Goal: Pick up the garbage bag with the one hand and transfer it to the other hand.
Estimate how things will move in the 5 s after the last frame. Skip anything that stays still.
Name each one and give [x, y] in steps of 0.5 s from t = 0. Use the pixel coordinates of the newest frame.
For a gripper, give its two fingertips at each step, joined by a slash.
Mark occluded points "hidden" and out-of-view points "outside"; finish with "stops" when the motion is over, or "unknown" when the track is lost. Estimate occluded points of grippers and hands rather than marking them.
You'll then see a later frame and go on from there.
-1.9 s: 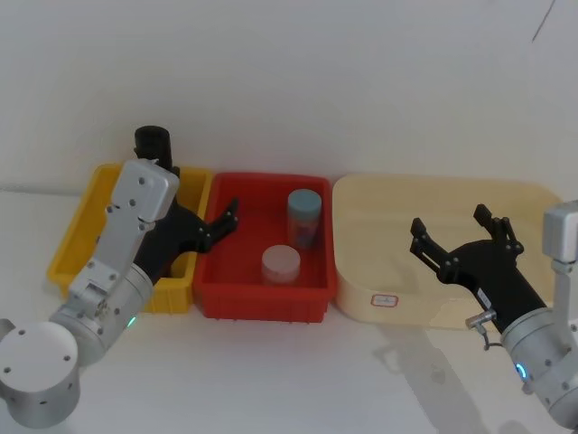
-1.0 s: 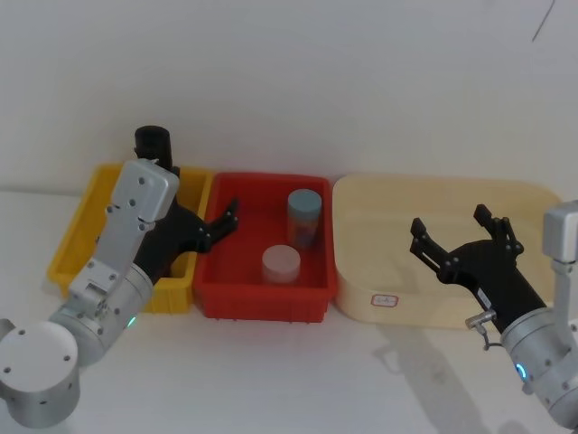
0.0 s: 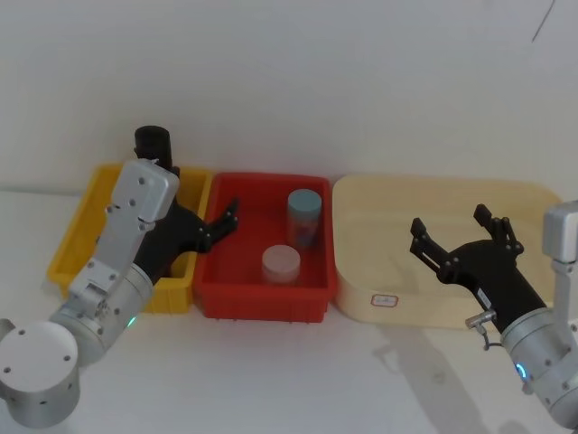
left gripper: [176, 169]/[235, 201] [178, 167]/[237, 199] [188, 150]/[243, 181] [186, 135]/[238, 165] [138, 138]/[191, 163] [107, 154]/[159, 182] [93, 173]/[145, 200] [104, 181]/[154, 207] [121, 188]/[169, 211] [127, 197]/[173, 220] [133, 214]/[178, 232]

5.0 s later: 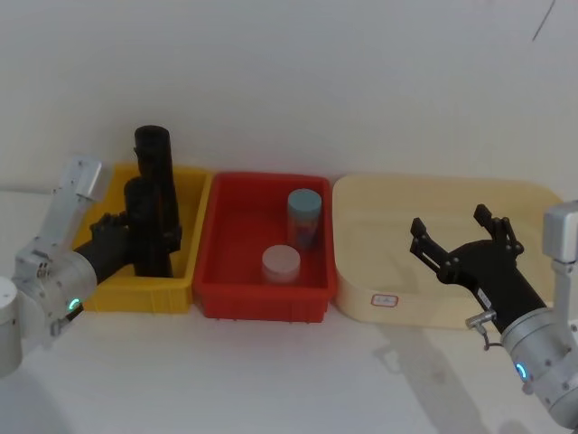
small jar with pink lid: [281, 274] [281, 274] [281, 274] [281, 274] [281, 274] [281, 274] [281, 274] [281, 274] [281, 274] [285, 270] [289, 263]
left gripper: [133, 214]/[178, 232] [135, 220]/[175, 235] [135, 223]/[166, 233] stops
right gripper: [417, 222]/[480, 208] [417, 222]/[480, 208] [417, 222]/[480, 208] [378, 222]/[435, 205] [312, 225]/[363, 204] [267, 235]/[314, 212] [253, 248]/[299, 225] [253, 257]/[298, 235] [259, 263]/[302, 241] [266, 263]/[301, 245] [270, 256]/[305, 239]

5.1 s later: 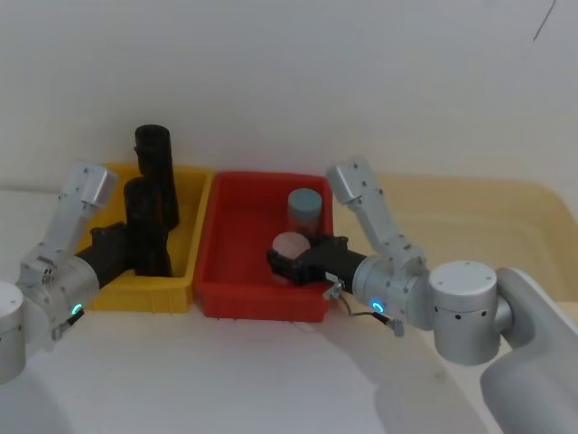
black garbage bag roll: [148, 231] [148, 231] [148, 231] [148, 231] [148, 231] [148, 231] [155, 177] [191, 109] [233, 69] [295, 85] [353, 111]
small jar with pink lid: [290, 261] [326, 216] [399, 184] [473, 211] [501, 247] [501, 257] stops
left gripper: [135, 224]/[164, 232] [135, 224]/[164, 232] [135, 224]/[164, 232] [135, 224]/[164, 232] [135, 224]/[164, 232] [135, 224]/[164, 232] [142, 170]/[173, 178] [176, 101]/[211, 111] [219, 60]/[255, 71] [282, 75]/[316, 87] [341, 99]/[375, 114]
right gripper: [271, 255]/[305, 238] [307, 204]/[342, 188] [380, 171]/[419, 160] [455, 193]/[497, 188] [483, 228]/[524, 225] [481, 239]/[538, 236] [483, 241]/[540, 239] [485, 240]/[543, 238] [491, 238]/[551, 235] [500, 237]/[564, 231] [476, 232]/[539, 222]

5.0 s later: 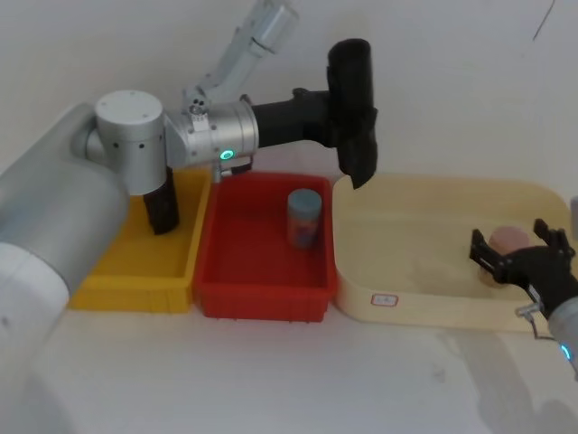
black garbage bag roll: [353, 111] [376, 127] [383, 139] [386, 141] [376, 147] [372, 148] [378, 147] [385, 148] [387, 145] stops
left gripper: [341, 99]/[375, 114] [365, 113]/[396, 130] [373, 123]/[403, 141] [377, 125]/[406, 144] [367, 131]/[396, 149] [362, 132]/[391, 150] [370, 129]/[398, 148] [377, 131]/[405, 150] [379, 128]/[408, 147] [380, 125]/[410, 144] [383, 125]/[412, 144]
right gripper: [476, 232]/[539, 222] [430, 220]/[488, 196] [387, 218]/[438, 171] [353, 206]/[404, 172] [355, 198]/[404, 167] [359, 200]/[403, 166] [353, 189]/[401, 161] [361, 177]/[409, 150] [366, 174]/[415, 148] [364, 173]/[414, 148] [357, 173]/[406, 146]

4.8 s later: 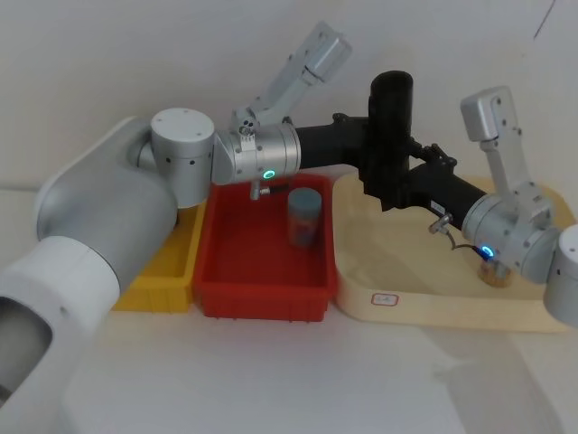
black garbage bag roll: [389, 141] [391, 143] [391, 143] [390, 143] [390, 142] [389, 141] [431, 134] [455, 149] [435, 206] [428, 222] [428, 225]
left gripper: [382, 124]/[411, 143] [384, 126]/[413, 145] [383, 125]/[412, 145] [383, 125]/[414, 146] [384, 125]/[415, 148] [387, 123]/[420, 152] [388, 122]/[422, 156] stops
right gripper: [361, 172]/[411, 146] [351, 174]/[398, 147] [349, 173]/[394, 147] [351, 172]/[392, 149] [353, 171]/[390, 150] [355, 169]/[389, 151] [402, 159]/[437, 143] [424, 175]/[458, 160] [413, 178]/[447, 164] [406, 178]/[443, 162] [402, 179]/[442, 160]

